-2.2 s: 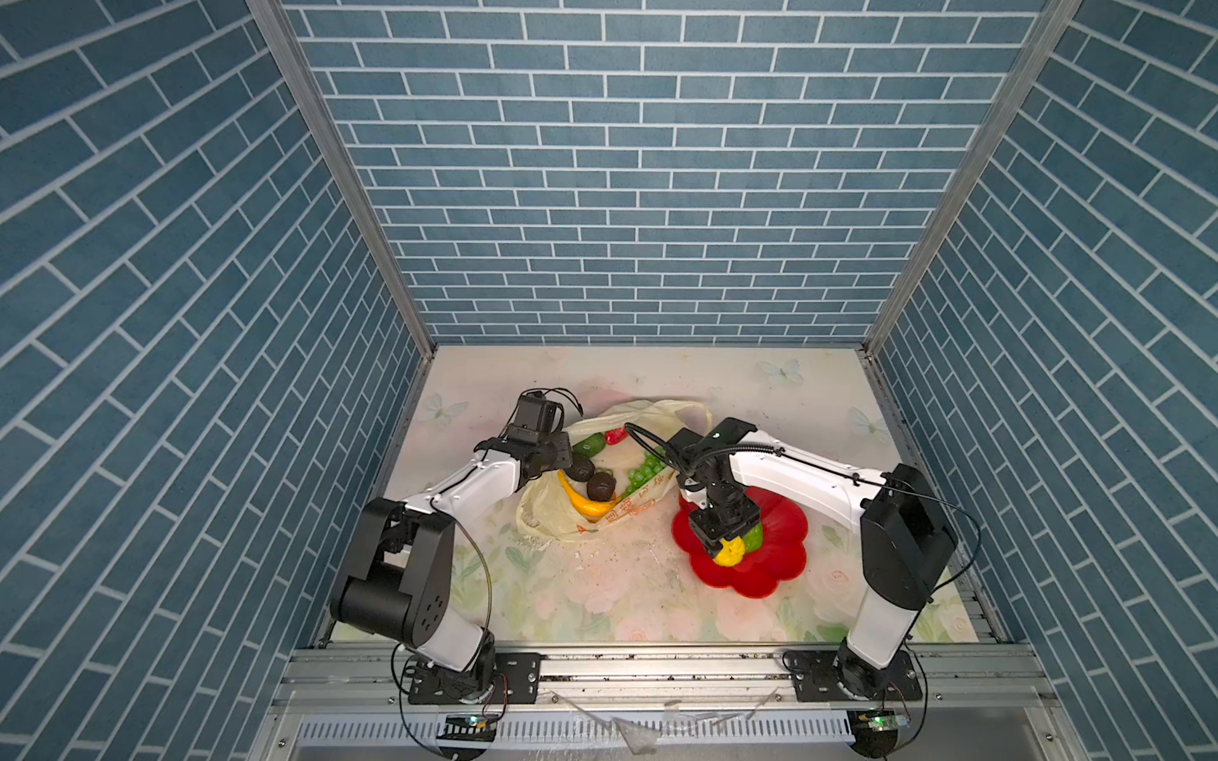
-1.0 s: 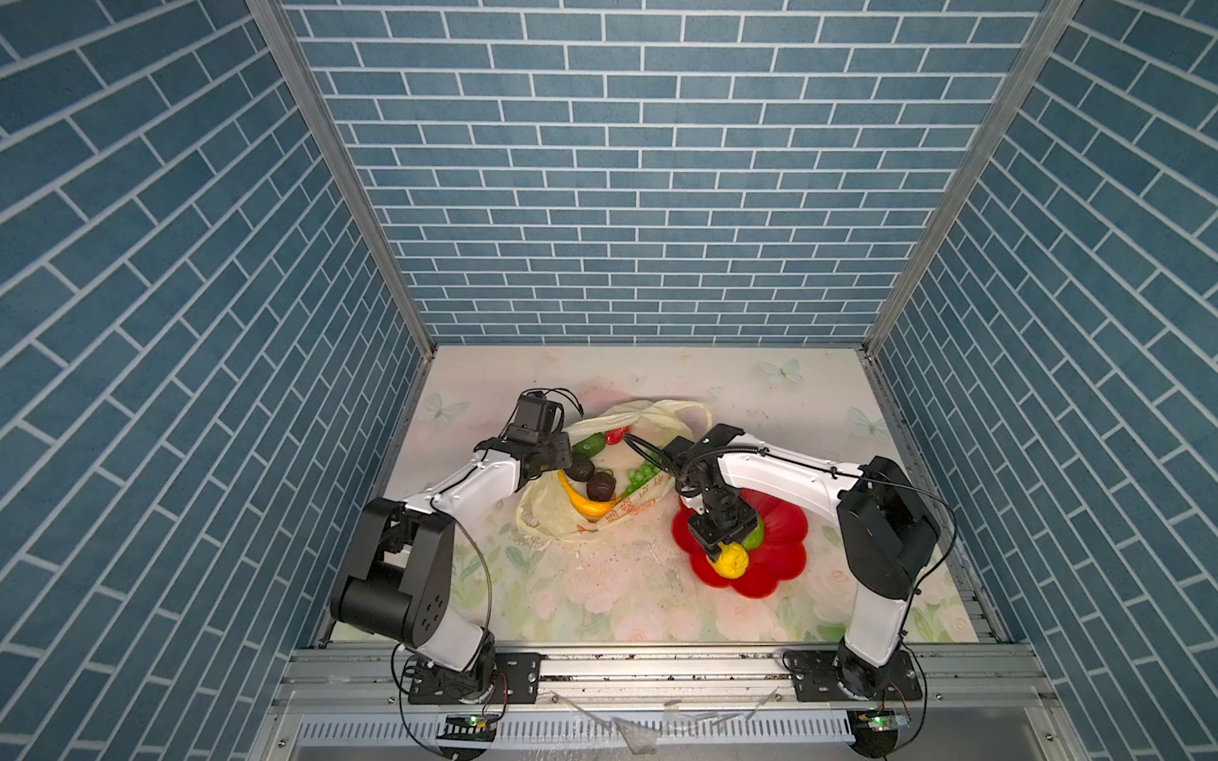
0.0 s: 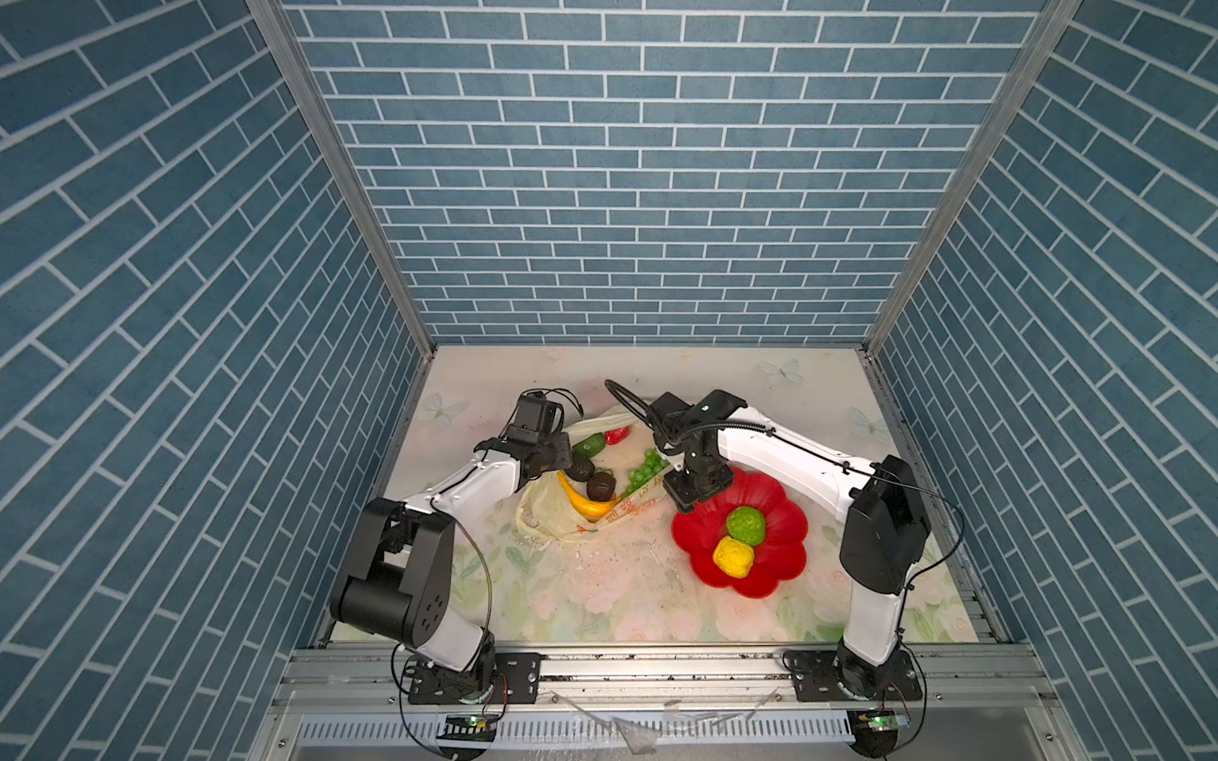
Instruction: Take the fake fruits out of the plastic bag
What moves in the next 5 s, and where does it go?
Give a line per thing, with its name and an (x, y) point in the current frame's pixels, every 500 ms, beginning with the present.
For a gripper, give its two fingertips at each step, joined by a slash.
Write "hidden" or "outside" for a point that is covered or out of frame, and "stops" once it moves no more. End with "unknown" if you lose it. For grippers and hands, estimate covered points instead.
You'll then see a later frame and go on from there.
round dark brown fruit: (601, 485) (601, 485) (601, 485) (601, 485) (602, 485) (605, 483) (611, 476) (661, 490) (709, 510) (718, 510) (719, 508)
robot's right gripper: (682, 511)/(706, 496) (619, 460)/(642, 452) (593, 470)/(619, 463) (589, 471)/(616, 467) (585, 480)/(613, 476) (588, 486)/(611, 483) (596, 480)/(618, 477) (642, 479)/(665, 470) (695, 501)/(720, 492) stops

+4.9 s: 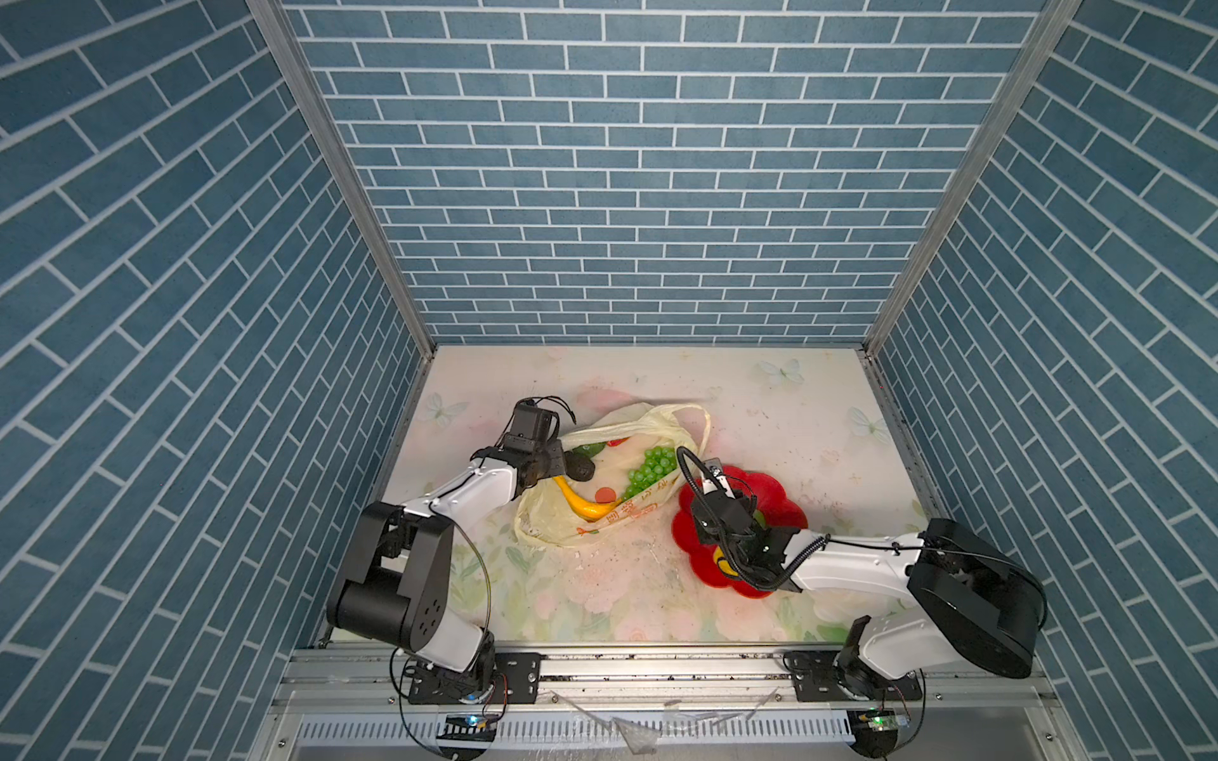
black avocado: (579, 466) (579, 466) (579, 466) (579, 466) (575, 466) (575, 466) (575, 466) (575, 464) (588, 470) (630, 474) (679, 493)
robot's right gripper: (696, 499)/(720, 492) (696, 502)/(724, 495) (696, 501)/(728, 493) (656, 459)/(687, 448) (592, 473)/(616, 457) (578, 472)/(601, 457) (566, 472)/(586, 459) (564, 471)/(580, 460) (583, 480)/(599, 468) (626, 483)/(644, 470) (675, 502)/(696, 491)

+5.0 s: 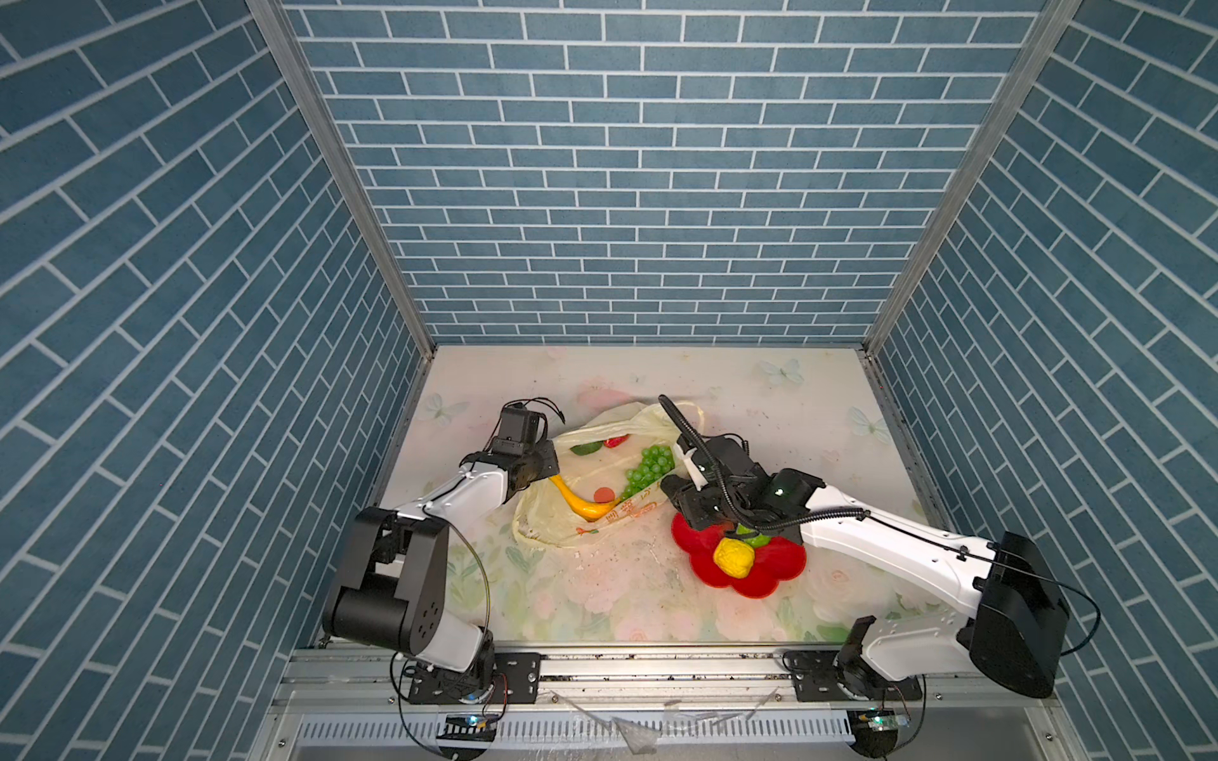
black avocado: (679, 493) (700, 514) (708, 525) (708, 533) stops
dark green avocado: (586, 445) (586, 445) (586, 445) (586, 445) (586, 445) (586, 445) (588, 447) (590, 457) (591, 473) stops
yellow banana: (580, 502) (580, 502) (580, 502) (580, 502) (580, 502) (582, 502) (584, 504) (596, 516) stops
robot's left gripper: (543, 460)/(544, 460) (543, 460)/(544, 460) (544, 460)/(544, 460) (544, 460)/(544, 460) (545, 461)/(545, 461) (554, 456)/(554, 456) (560, 454)/(561, 454) (573, 470)/(573, 470) (571, 478)/(572, 478) stops
robot's right gripper: (675, 502)/(696, 491) (692, 519)/(716, 515) (693, 527)/(718, 526) (694, 535)/(721, 534) (692, 527)/(723, 525) (645, 471)/(671, 464) (604, 450)/(628, 448) (597, 444)/(622, 450) (576, 446)/(602, 455) (578, 458)/(606, 468) (571, 467)/(594, 476)

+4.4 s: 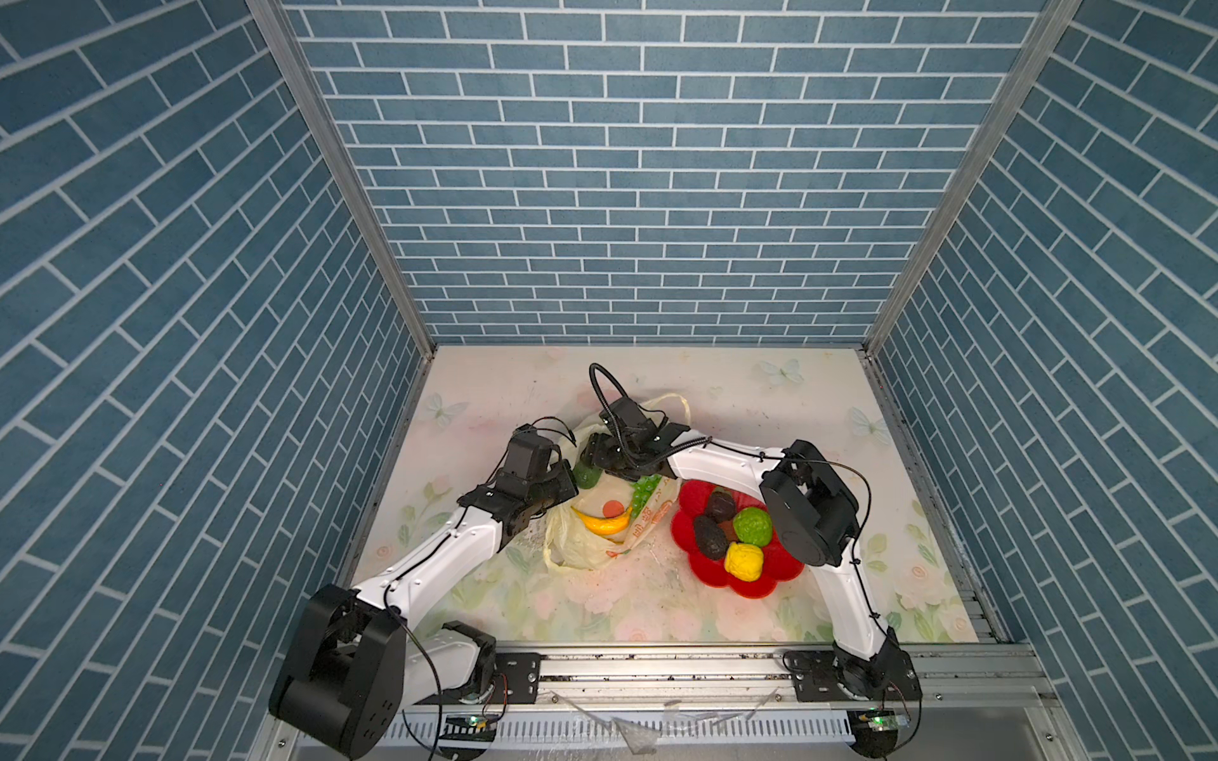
dark green avocado: (588, 472) (589, 474) (589, 476) (595, 476) (620, 466) (679, 466) (750, 481) (775, 521) (778, 543) stops
robot's right gripper: (580, 458)/(608, 467) (570, 466)/(597, 476) (572, 467)/(592, 475) (578, 463)/(597, 470) (598, 449)/(618, 453) (666, 440)/(688, 442) (740, 467)/(765, 471) (772, 507)/(798, 515) (779, 526)/(805, 538) stops

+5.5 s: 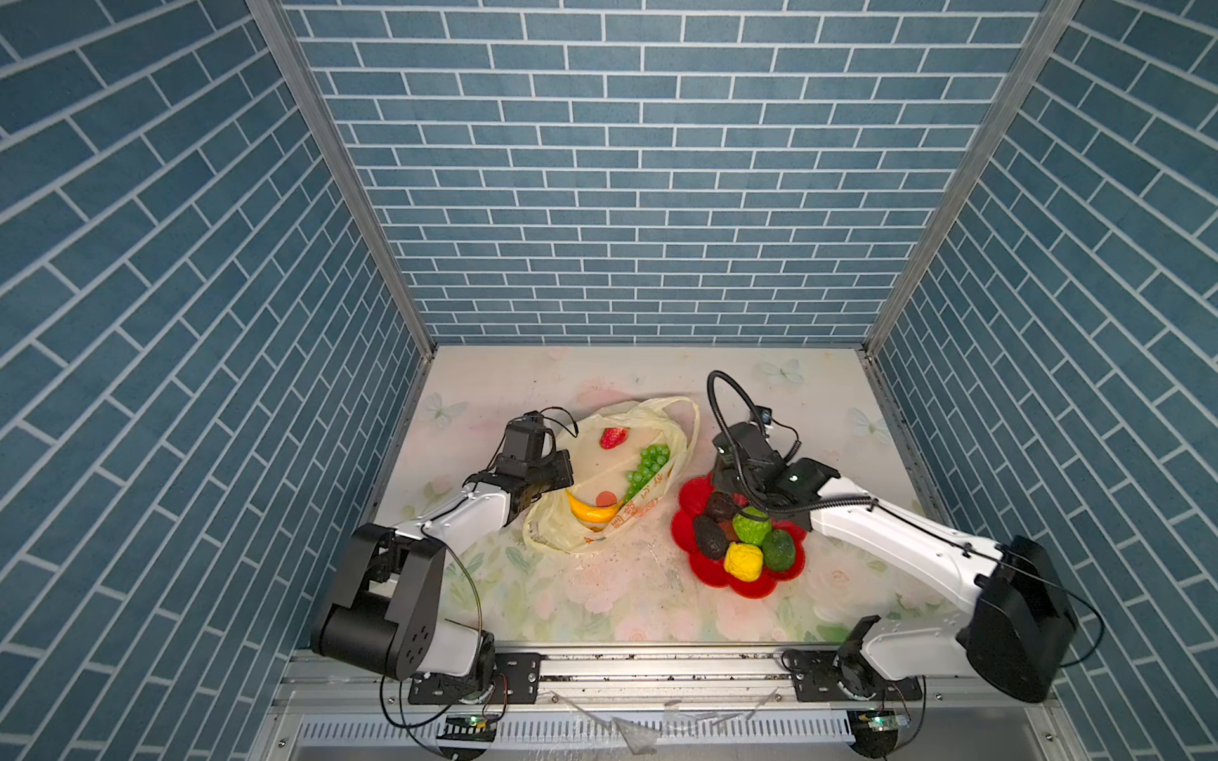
red strawberry: (613, 438) (613, 438) (613, 438) (612, 438) (611, 438) (611, 438) (611, 439) (613, 441) (616, 440) (633, 455) (680, 480)
robot's right gripper: (719, 461)/(749, 468) (633, 429)/(657, 433) (611, 430)/(633, 435) (602, 435)/(625, 438) (607, 426)/(630, 430) (603, 423)/(626, 426) (603, 424)/(625, 427) (605, 425)/(623, 427) (612, 425)/(630, 426) (617, 442)/(637, 441) (680, 461)/(703, 457)

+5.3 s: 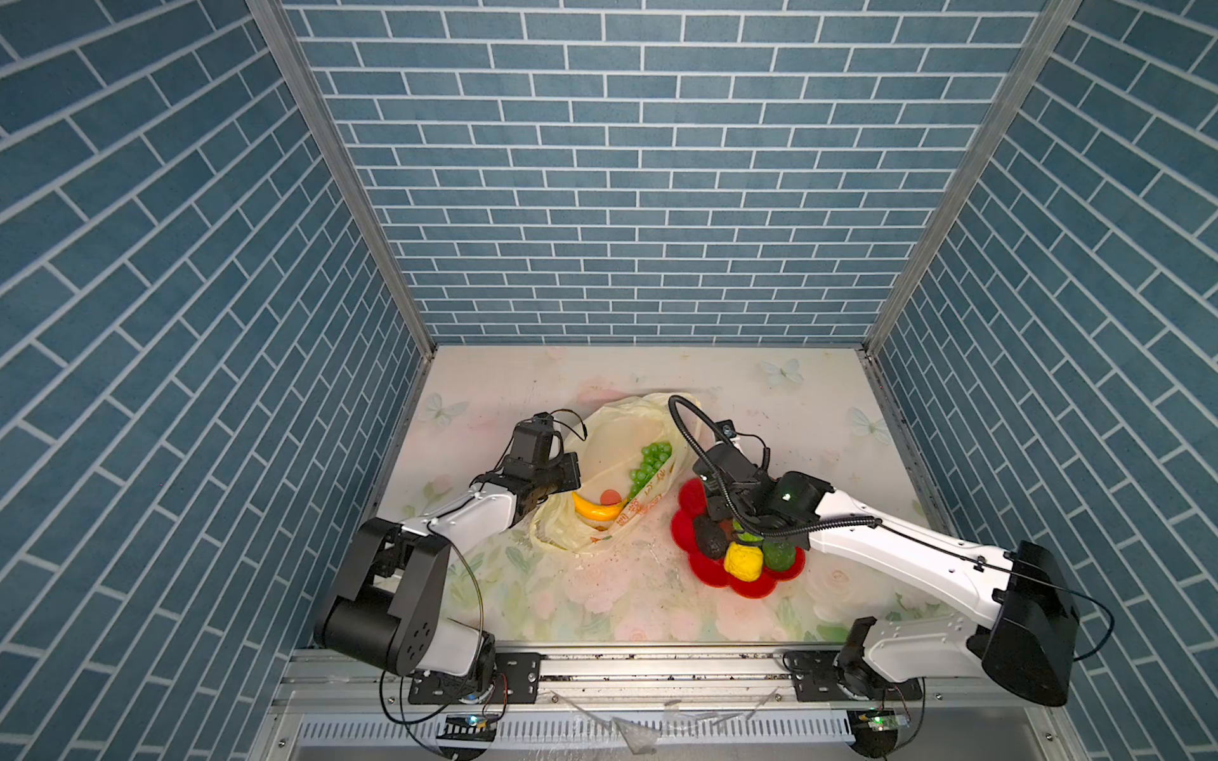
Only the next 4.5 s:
red strawberry: (716, 495) hidden hidden hidden hidden hidden (729, 519) stops
robot's left gripper: (576, 468)/(576, 467) (575, 468)/(576, 468) (575, 468)/(576, 468) (575, 468)/(576, 468) (575, 468)/(575, 468) (575, 468)/(575, 468) (573, 467)/(573, 467) (553, 467)/(554, 467) (543, 470)/(543, 470) (543, 470)/(544, 470)
robot's right gripper: (712, 481)/(736, 476) (725, 496)/(748, 489) (724, 501)/(746, 494) (721, 508)/(743, 499) (716, 512)/(745, 500) (715, 511)/(748, 498) (680, 478)/(714, 467) (612, 472)/(635, 457) (586, 502)/(606, 483) (582, 518)/(602, 496)

